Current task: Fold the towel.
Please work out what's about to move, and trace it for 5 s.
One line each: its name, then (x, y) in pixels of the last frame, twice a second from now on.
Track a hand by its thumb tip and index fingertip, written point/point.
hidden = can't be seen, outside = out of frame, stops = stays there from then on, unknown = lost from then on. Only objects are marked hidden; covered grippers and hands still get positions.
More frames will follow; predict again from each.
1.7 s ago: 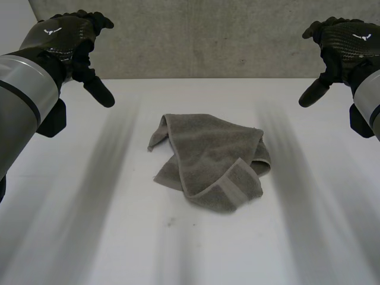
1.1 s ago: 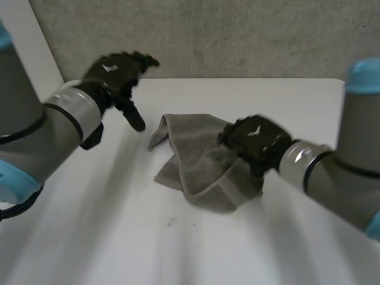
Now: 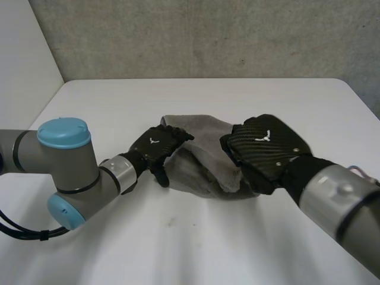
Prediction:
gray towel: (211, 157) (215, 177) (221, 189) (228, 195) (232, 199) (222, 180) (206, 144) (203, 126) (199, 109) (204, 118) (221, 169)
left hand: (165, 185)/(193, 138) (182, 180)/(197, 156) (187, 182)/(200, 161) (185, 189)/(203, 157) (184, 190)/(205, 155) (181, 136)/(194, 112) (166, 62)/(172, 50) (143, 65)/(149, 53) (120, 68)/(127, 55) (114, 94)/(121, 82) (132, 154)/(138, 143)
right hand: (242, 167)/(227, 152) (256, 187)/(241, 171) (263, 206)/(248, 184) (266, 226)/(250, 195) (262, 238)/(247, 203) (272, 166)/(262, 142) (303, 61)/(295, 47) (306, 67)/(299, 52) (309, 72)/(303, 57) (300, 103)/(294, 85) (273, 170)/(263, 147)

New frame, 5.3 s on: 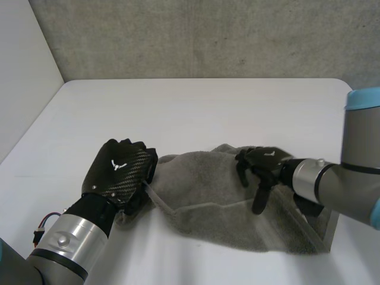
gray towel: (232, 199) (230, 199) (227, 198) (194, 102) (176, 65) (195, 137) (200, 159) (205, 172) (210, 180) (212, 150) (214, 118)
left hand: (144, 189)/(149, 180) (137, 185)/(142, 177) (121, 176)/(127, 167) (115, 45)/(124, 35) (108, 42)/(117, 40) (127, 148)/(133, 140) (127, 169)/(134, 160) (114, 168)/(121, 155) (130, 191)/(144, 137) (115, 132)/(126, 98) (99, 69)/(106, 57)
right hand: (257, 211)/(245, 185) (222, 220)/(198, 170) (212, 239)/(192, 205) (252, 61)/(243, 44) (265, 52)/(257, 44) (258, 175)/(250, 153) (260, 221)/(252, 191) (271, 236)/(249, 193) (272, 246)/(241, 197) (285, 181)/(265, 149) (299, 113)/(290, 98)

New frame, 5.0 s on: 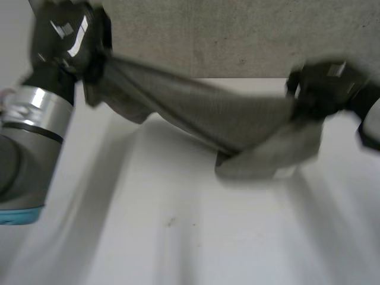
gray towel: (214, 118) (209, 137) (193, 87) (196, 131) (198, 147) (196, 147) (199, 129) (205, 99) (206, 83) (192, 128) (189, 146)
left hand: (99, 69)/(106, 57) (107, 76)/(115, 63) (98, 60)/(107, 48) (105, 127)/(113, 117) (103, 139)/(110, 130) (100, 136)/(107, 126) (95, 106)/(103, 97) (86, 57)/(95, 47) (83, 38)/(92, 27) (100, 137)/(107, 128) (97, 173)/(103, 164)
right hand: (299, 113)/(290, 98) (307, 92)/(291, 82) (285, 79)/(273, 68) (279, 163)/(254, 125) (285, 202)/(266, 164) (280, 200)/(268, 179) (297, 145)/(287, 135) (335, 64)/(325, 60) (355, 23)/(344, 21) (302, 137)/(290, 127) (297, 184)/(288, 166)

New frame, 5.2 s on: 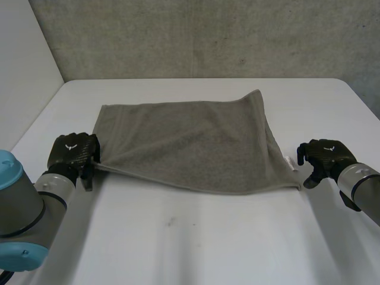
gray towel: (190, 146) (190, 146) (191, 138) (193, 134) (195, 137) (203, 147) (214, 163) (212, 164) (211, 163) (215, 162) (242, 167)
left hand: (91, 170)/(97, 162) (91, 170)/(97, 162) (92, 172)/(98, 163) (92, 174)/(98, 164) (93, 179)/(97, 165) (78, 173)/(85, 163) (76, 152)/(86, 141) (97, 143)/(108, 120) (104, 154)/(120, 103) (115, 165)/(129, 106) (120, 161)/(134, 100)
right hand: (308, 185)/(300, 163) (299, 194)/(286, 156) (309, 160)/(301, 140) (319, 140)/(314, 132) (328, 142)/(323, 134) (349, 142)/(342, 134) (362, 139)/(351, 129) (335, 135)/(320, 115) (329, 142)/(311, 98) (336, 171)/(323, 148) (358, 144)/(349, 133)

